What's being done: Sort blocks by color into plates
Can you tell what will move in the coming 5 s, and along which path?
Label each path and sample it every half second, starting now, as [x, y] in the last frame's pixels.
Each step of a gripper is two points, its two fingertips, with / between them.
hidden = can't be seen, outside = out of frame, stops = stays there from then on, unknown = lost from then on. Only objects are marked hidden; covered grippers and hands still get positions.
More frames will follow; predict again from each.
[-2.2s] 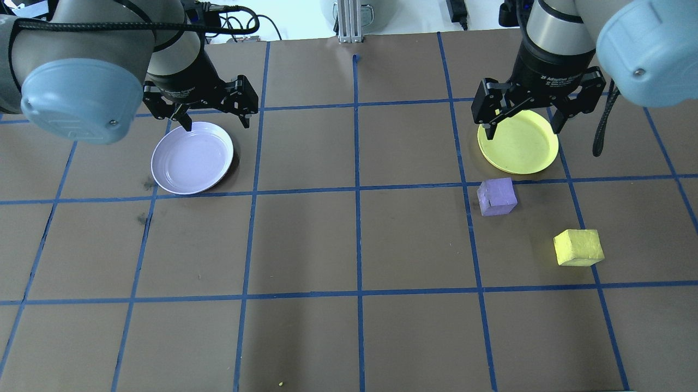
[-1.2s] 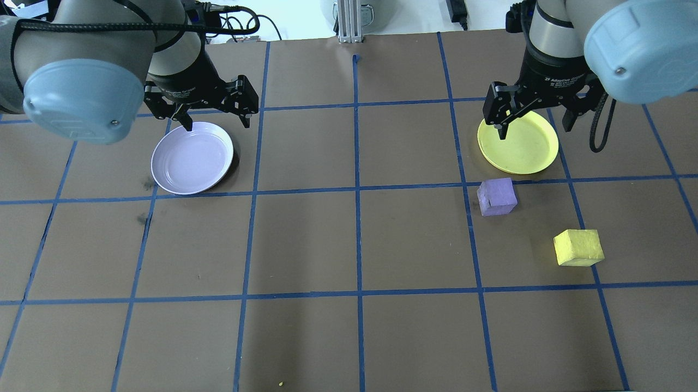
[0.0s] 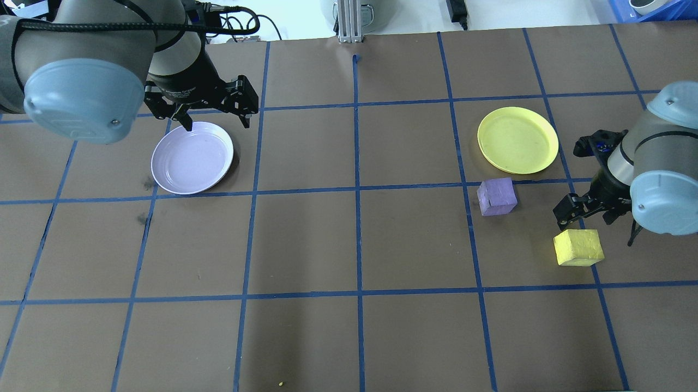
yellow block: [579, 247] [579, 247] [584, 242] [586, 199] [555, 128] [528, 130] [521, 133] [520, 133] [520, 133] hidden hidden
robot's left gripper: [192, 127]/[246, 124] [192, 127]/[246, 124] [192, 127]/[246, 124] [192, 127]/[246, 124] [191, 127]/[244, 124] [191, 127]/[244, 124] [191, 127]/[244, 124] [191, 127]/[244, 123] [181, 124]/[235, 120] [179, 124]/[232, 119] [175, 124]/[229, 119]
robot's right gripper: [563, 229]/[605, 223] [563, 245]/[593, 241] [572, 250]/[585, 249] [585, 199]/[601, 198] [543, 126]/[559, 123] [511, 130]/[536, 126] [505, 129]/[539, 124] [493, 136]/[528, 132] [483, 175]/[518, 171] [489, 202]/[511, 198] [488, 202]/[504, 200]

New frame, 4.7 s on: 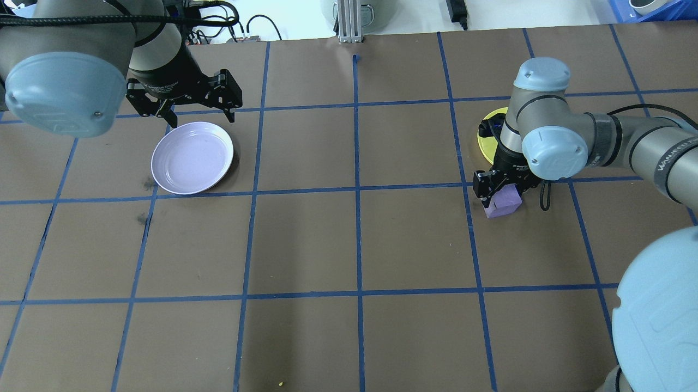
purple block: [501, 198] [482, 188] [387, 187] [312, 203] [300, 206] stops
robot's left gripper: [177, 123]/[231, 118] [174, 124]/[228, 119] [174, 125]/[229, 120] [175, 126]/[229, 121] [176, 127]/[230, 122] [190, 142]/[241, 138] [234, 170]/[279, 166] [262, 186]/[305, 182] [286, 199]/[327, 197] [283, 197]/[323, 200] [279, 202]/[318, 206]
robot's right gripper: [492, 206]/[507, 204] [469, 195]/[491, 194] [371, 189]/[400, 191] [291, 202]/[332, 206] [293, 197]/[335, 199] [343, 154]/[390, 160] [424, 128]/[479, 136] [451, 125]/[511, 124] stops

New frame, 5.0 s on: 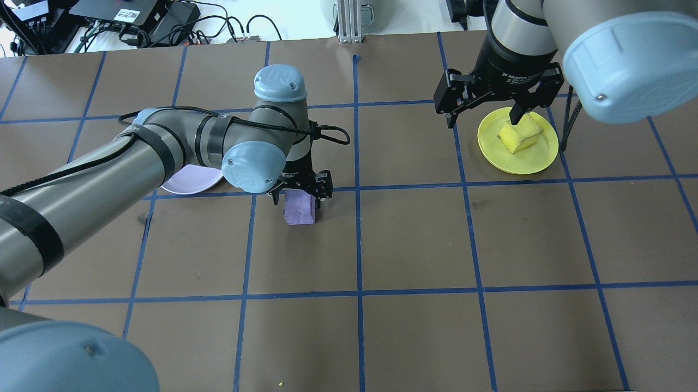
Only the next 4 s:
purple block: [300, 206] [300, 206] [269, 192] [209, 160] [183, 147] [175, 140] [182, 141] stops
robot's left gripper: [280, 203]/[317, 206] [300, 211]/[300, 211] [280, 198]/[280, 198] [200, 154]/[200, 154] [169, 140]/[171, 140] [154, 138]/[193, 138] [155, 133]/[195, 132] [141, 126]/[186, 122] [150, 125]/[206, 119]

